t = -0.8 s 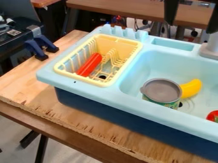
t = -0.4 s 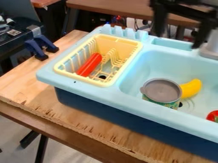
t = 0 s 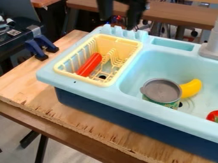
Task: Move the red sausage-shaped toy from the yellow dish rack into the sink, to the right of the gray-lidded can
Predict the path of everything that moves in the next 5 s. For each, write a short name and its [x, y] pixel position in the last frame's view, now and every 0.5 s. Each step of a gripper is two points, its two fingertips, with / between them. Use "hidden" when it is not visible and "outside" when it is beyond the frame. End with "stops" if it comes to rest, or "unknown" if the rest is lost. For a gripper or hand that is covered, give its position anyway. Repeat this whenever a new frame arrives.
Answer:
red sausage-shaped toy: [89, 66] [89, 66] [89, 66] [89, 66] [89, 66] [89, 66] [88, 66] [91, 62] [111, 43] [134, 32] [164, 51]
black robot gripper: [106, 20]/[130, 30] [97, 34]/[117, 44] [90, 46]/[107, 56] [87, 54]/[104, 65] [83, 60]/[101, 70] [81, 64]/[99, 74] [80, 67]/[95, 76] [83, 65]/[96, 71] [106, 43]/[120, 49] [130, 29]/[146, 35] [158, 49]/[173, 54]

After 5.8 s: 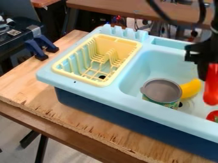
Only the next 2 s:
red sausage-shaped toy: [213, 82] [208, 95] [203, 107] [199, 105] [198, 105]
black robot gripper: [203, 80]/[217, 84] [198, 95]/[214, 100] [193, 110]/[210, 116] [194, 95]/[217, 103] [201, 47]/[217, 55]

